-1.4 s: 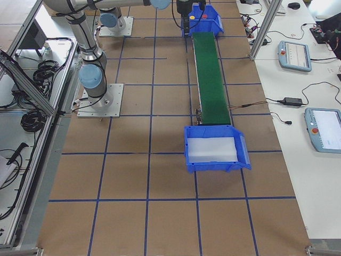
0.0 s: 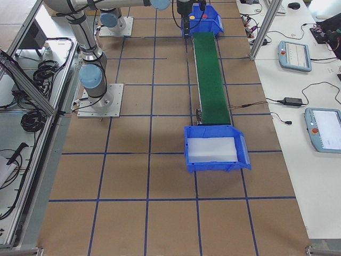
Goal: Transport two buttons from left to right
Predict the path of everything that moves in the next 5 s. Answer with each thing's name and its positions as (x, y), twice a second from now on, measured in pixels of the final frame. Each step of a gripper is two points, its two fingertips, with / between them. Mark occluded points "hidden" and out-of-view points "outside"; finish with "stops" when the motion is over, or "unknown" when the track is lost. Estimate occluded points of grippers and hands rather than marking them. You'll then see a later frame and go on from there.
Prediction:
robot's left gripper: outside outside/(197, 1) (196, 6)/(198, 12) (193, 12)/(194, 18) (192, 15)/(193, 21) (191, 18)/(192, 22) (192, 16)/(193, 18) (194, 5)/(194, 8) (199, 5)/(200, 8) (205, 18)/(207, 20) (205, 26)/(208, 29)

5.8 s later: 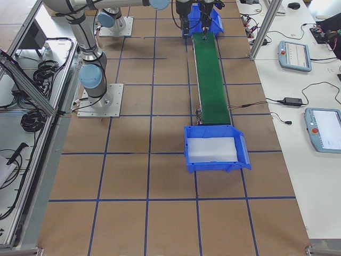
yellow push button: (205, 35) (205, 35) (205, 36) (206, 37) (206, 38) (206, 40) (206, 41) (206, 43) (207, 44) (207, 45) (207, 47)
robot's left gripper: (203, 27)/(206, 31) (205, 17)/(209, 22) (207, 9)/(210, 15) (205, 8)/(205, 14) (203, 12)/(200, 17) (207, 13)/(201, 18) (209, 14)/(203, 19) (209, 15)/(202, 20) (208, 15)/(202, 19) stops

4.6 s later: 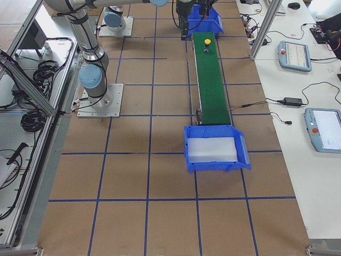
yellow push button: (207, 45) (207, 47) (207, 48) (207, 50) (208, 51) (208, 53) (208, 54) (208, 56) (208, 57) stops
red push button: (205, 18) (205, 17) (205, 15) hidden hidden hidden hidden (205, 35) (205, 36) stops
robot's left gripper: (207, 16)/(203, 20) (206, 16)/(202, 20) (205, 16)/(203, 18) (205, 8)/(203, 11) (202, 6)/(202, 9) (201, 13)/(202, 16) (205, 25)/(207, 28) (205, 29)/(206, 32) (203, 23)/(206, 29) outside/(197, 6) outside

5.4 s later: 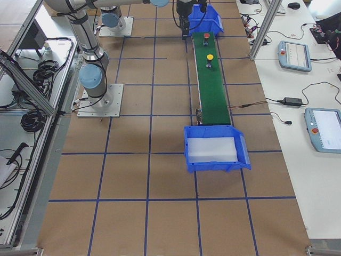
yellow push button: (209, 61) (210, 62) (210, 64) (210, 65) (210, 66) (211, 68) (211, 70) (211, 71) (211, 72) (211, 74) (212, 75)
robot's right gripper: (182, 29)/(184, 40) (182, 30)/(184, 41) (185, 33)/(187, 44) (202, 46)/(206, 57) (208, 61)/(217, 72) (210, 78)/(223, 88) (210, 86)/(224, 93) stops

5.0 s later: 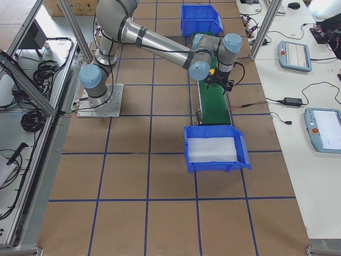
yellow push button: (212, 75) (212, 77) (212, 79) (212, 81) (212, 82) (213, 84) (213, 86) (213, 87) (214, 89) (214, 91) (214, 92)
robot's right gripper: (208, 88)/(223, 94) (208, 89)/(223, 94) (206, 88)/(221, 94) (205, 87)/(220, 93) (205, 87)/(219, 93) (202, 87)/(217, 93) (203, 88)/(219, 93) (205, 91)/(221, 94) (207, 98)/(223, 98) stops

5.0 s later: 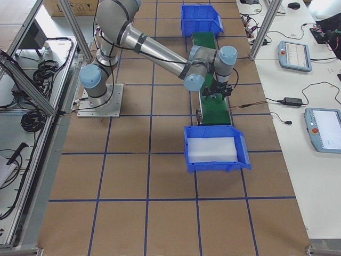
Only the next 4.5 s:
yellow push button: (214, 92) (215, 94) (215, 96) (216, 97) (217, 99) (218, 112) (219, 125) (218, 134) (216, 143) (214, 151)
robot's right gripper: (207, 99)/(222, 100) (207, 97)/(222, 97) (207, 95)/(222, 95) (208, 95)/(222, 95) (214, 97)/(221, 96) (220, 96)/(227, 95) (216, 131)/(224, 131) (212, 152)/(219, 152) (208, 152)/(219, 152) (208, 131)/(227, 130)

